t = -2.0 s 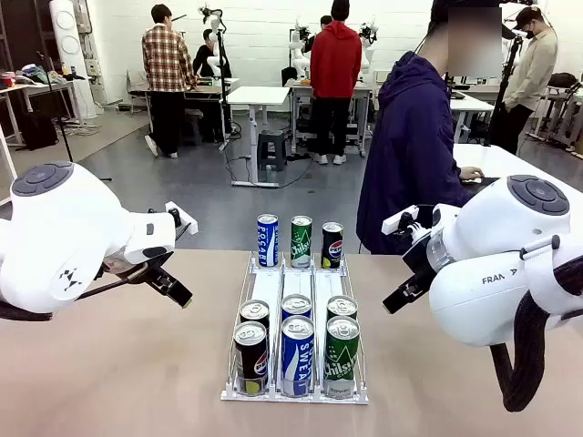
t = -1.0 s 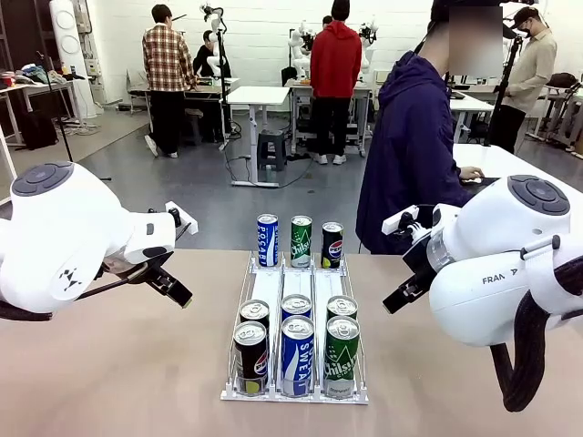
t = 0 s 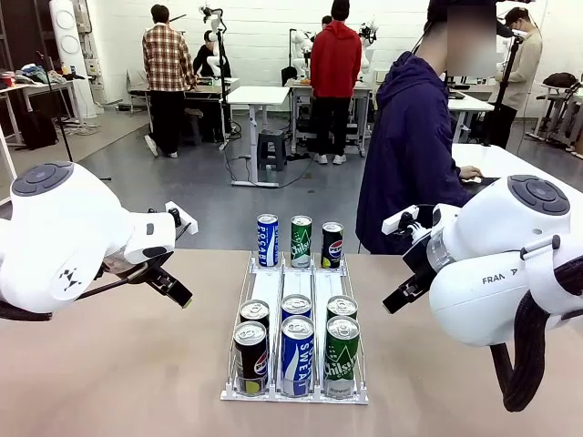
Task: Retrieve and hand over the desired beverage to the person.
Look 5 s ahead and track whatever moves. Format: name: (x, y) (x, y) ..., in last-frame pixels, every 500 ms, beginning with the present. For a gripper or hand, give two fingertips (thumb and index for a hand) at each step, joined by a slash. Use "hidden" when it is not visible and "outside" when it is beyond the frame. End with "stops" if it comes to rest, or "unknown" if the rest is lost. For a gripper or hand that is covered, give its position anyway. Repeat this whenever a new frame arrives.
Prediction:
black serving tray: (487, 189) (486, 187) (486, 184) (485, 181) (479, 175) (464, 175) (411, 173) (359, 172) (323, 172) (314, 176) (304, 179)
hand on the left: outside outside outside outside (486, 181)/(491, 188) (435, 179)/(439, 188) (372, 174)/(372, 182) (309, 168)/(305, 175) (266, 166)/(259, 172) (254, 168)/(245, 174) (241, 172)/(230, 177)
hand on the right: (474, 176)/(482, 175) (472, 167)/(479, 168) (469, 159)/(476, 161) (467, 150)/(473, 154) (476, 152)/(483, 151) (491, 160)/(494, 165) (450, 165)/(455, 170) (408, 171)/(415, 176) (382, 176)/(390, 181) (379, 180)/(386, 187) (374, 182)/(381, 191)
robot's left gripper: (187, 303)/(159, 282) (175, 253)/(146, 229) (164, 191)/(130, 164) (165, 198)/(133, 172) (83, 154)/(79, 154) (7, 116)/(4, 129) (13, 121)/(7, 133) stops
robot's right gripper: (419, 289)/(388, 309) (444, 242)/(411, 266) (490, 175)/(450, 207) (488, 187)/(449, 218) (547, 168)/(525, 169) outside outside stops

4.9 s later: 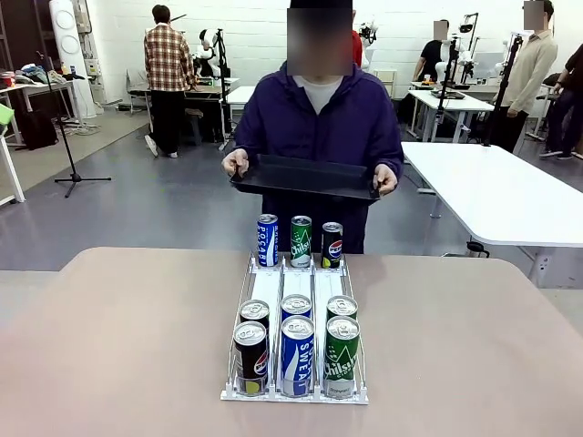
black serving tray: (306, 178) (294, 183) (294, 186) (298, 181) (300, 180) (300, 179) (298, 181) stops
green Chilsung can: (301, 241) (301, 241) (301, 241) (301, 241) (301, 241) (301, 241) (301, 241) (301, 241) (303, 179) (305, 148) (302, 167)
hand on the left: (244, 170)/(233, 176) (228, 177)/(219, 184) (227, 180)/(218, 188) (231, 171)/(223, 185) (237, 168)/(229, 179) (236, 169)/(230, 181) (236, 172)/(229, 182) stops
hand on the right: (376, 183)/(383, 191) (365, 180)/(373, 189) (363, 184)/(371, 191) (366, 177)/(372, 186) (364, 177)/(371, 186) (348, 167)/(357, 173) (296, 216)/(306, 229) (296, 216)/(306, 229) (298, 149)/(309, 163) (301, 117)/(312, 130) (301, 134)/(312, 147)

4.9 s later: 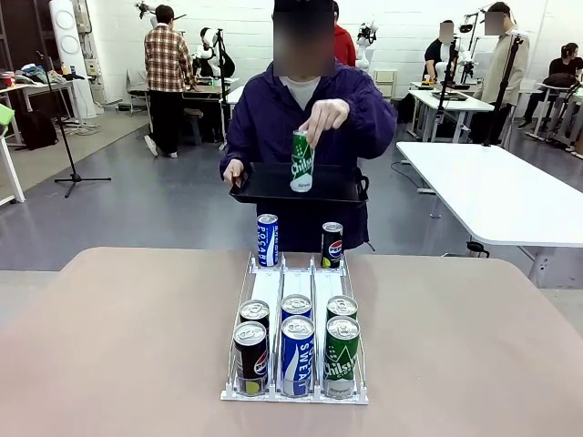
green Chilsung can: (302, 161) (301, 192) (300, 223) (299, 241) stops
hand on the right: (299, 130)/(310, 143) (309, 150)/(321, 163) (319, 170)/(333, 182) (331, 182)/(344, 194) (344, 181)/(354, 196) (357, 180)/(365, 197) (364, 177)/(371, 195) (368, 174)/(374, 192) (369, 171)/(375, 190) (368, 170)/(375, 189) outside
robot's right gripper: outside outside outside outside (581, 191)/(556, 184) (470, 247)/(423, 238) (467, 256)/(415, 246) (466, 254)/(414, 244) (436, 278)/(383, 275) (398, 296)/(344, 295) (384, 310)/(330, 305)

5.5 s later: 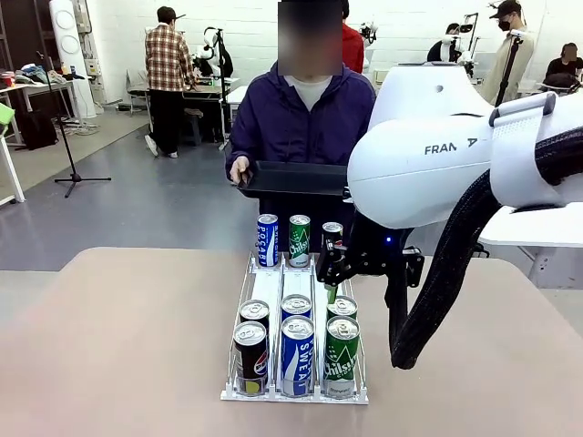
green Chilsung can: (341, 333) (341, 333) (341, 333) (341, 333) (341, 333) (341, 333) (342, 333) (343, 334) (345, 303) (349, 251) (351, 204)
robot's right gripper: (386, 306)/(332, 302) (385, 322)/(330, 317) (379, 332)/(324, 325) (377, 344)/(322, 337) (376, 347)/(321, 340) (376, 345)/(322, 339) (364, 345)/(326, 341) (361, 345)/(328, 342) (366, 330)/(331, 328) (377, 252)/(336, 249) (376, 187)/(335, 185)

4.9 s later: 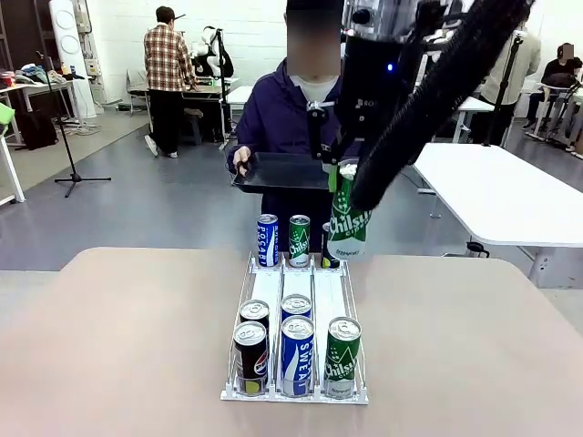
black serving tray: (305, 173) (297, 191) (293, 212) (292, 221) (293, 223) (295, 225) stops
green Chilsung can: (352, 209) (349, 201) (348, 202) (348, 202) (348, 202) (348, 202) (348, 202) (353, 190) (362, 169) (351, 194) (348, 205)
hand on the left: (244, 160)/(242, 174) (222, 173)/(221, 191) (208, 192)/(206, 213) (205, 201)/(203, 223) (206, 202)/(204, 225) (207, 202)/(205, 225) (208, 202)/(206, 226) stops
hand on the right: outside (381, 185)/(380, 208) (376, 191)/(380, 215) (372, 197)/(381, 222) (375, 201)/(382, 226) (379, 204)/(385, 229) (384, 208)/(388, 232) (387, 208)/(389, 232) stops
robot's right gripper: (376, 194)/(335, 191) (373, 180)/(332, 177) (373, 182)/(332, 179) (373, 182)/(332, 179) (373, 182)/(332, 179) (373, 182)/(332, 179) (373, 182)/(332, 179) (387, 164)/(350, 160) (382, 155)/(352, 153) (369, 180)/(341, 179) (368, 188)/(337, 187)

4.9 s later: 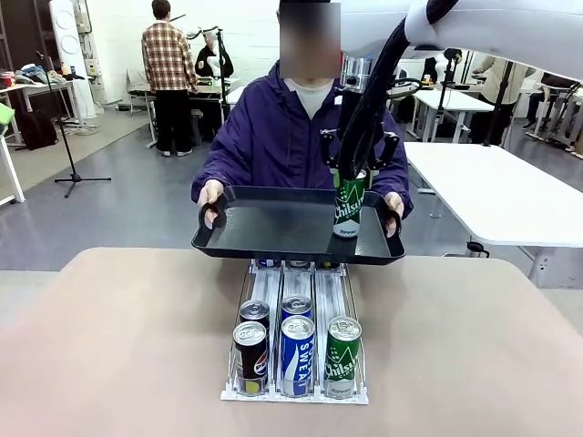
black serving tray: (299, 225) (299, 226) (301, 221) (299, 208) (298, 195) (297, 186) (298, 192) stops
green Chilsung can: (349, 204) (347, 207) (348, 201) (342, 189) (336, 177) (330, 169) (330, 177) stops
hand on the left: (212, 200)/(210, 223) (214, 200)/(211, 223) (216, 197)/(213, 218) (220, 189)/(221, 206) (225, 180)/(229, 194) (229, 176)/(235, 186) (229, 182)/(236, 193) (229, 181)/(234, 193) (240, 173)/(226, 192) (281, 201)/(249, 212) (281, 224)/(255, 227)
hand on the right: (389, 204)/(391, 229) (388, 208)/(390, 232) (390, 204)/(390, 227) (380, 192)/(380, 211) (370, 180)/(371, 196) (361, 172)/(363, 185) (358, 180)/(361, 195) stops
robot's right gripper: (367, 188)/(339, 187) (372, 184)/(329, 180) (372, 180)/(327, 177) (394, 167)/(334, 167) (412, 207)/(348, 206) (405, 199)/(341, 198) (478, 151)/(438, 135) outside outside stops

